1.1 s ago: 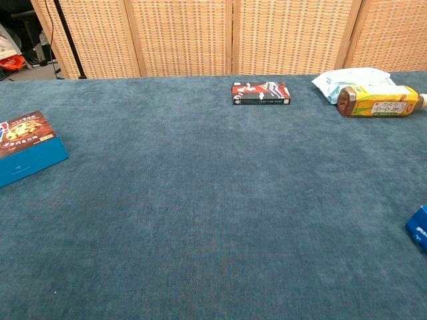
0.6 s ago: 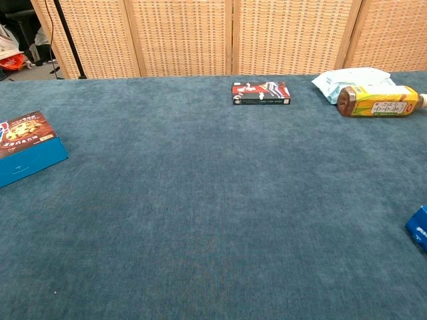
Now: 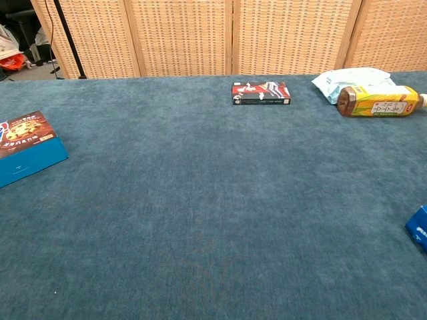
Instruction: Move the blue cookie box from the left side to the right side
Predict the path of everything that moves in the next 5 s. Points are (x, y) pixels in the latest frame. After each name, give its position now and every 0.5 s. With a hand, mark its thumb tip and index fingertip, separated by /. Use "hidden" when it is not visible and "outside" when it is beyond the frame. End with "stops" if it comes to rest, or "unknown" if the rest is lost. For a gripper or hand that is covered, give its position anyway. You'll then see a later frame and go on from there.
blue cookie box: (9, 151) (9, 151) (9, 151) (47, 153) (98, 148) (138, 144) (179, 143) (201, 145) stops
left robot hand: outside outside outside (0, 115)/(8, 118) (24, 107)/(62, 109) (70, 106)/(107, 109) (122, 110)/(153, 111) (149, 97)/(177, 97) (109, 82)/(125, 59) (37, 77)/(35, 15) outside

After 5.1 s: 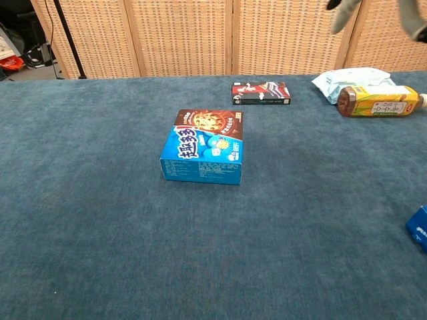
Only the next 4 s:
blue cookie box: (203, 145) (203, 145) (203, 145) (203, 145) (233, 143) (275, 142) (344, 142) (387, 138) (411, 139)
right robot hand: (416, 36)/(334, 32) (243, 79)/(191, 80) (166, 104)/(135, 108) (161, 137)/(139, 139) (200, 141)/(179, 144) (253, 138)/(235, 144) (323, 145)/(304, 149) (369, 131)/(350, 138) (394, 121)/(372, 129)

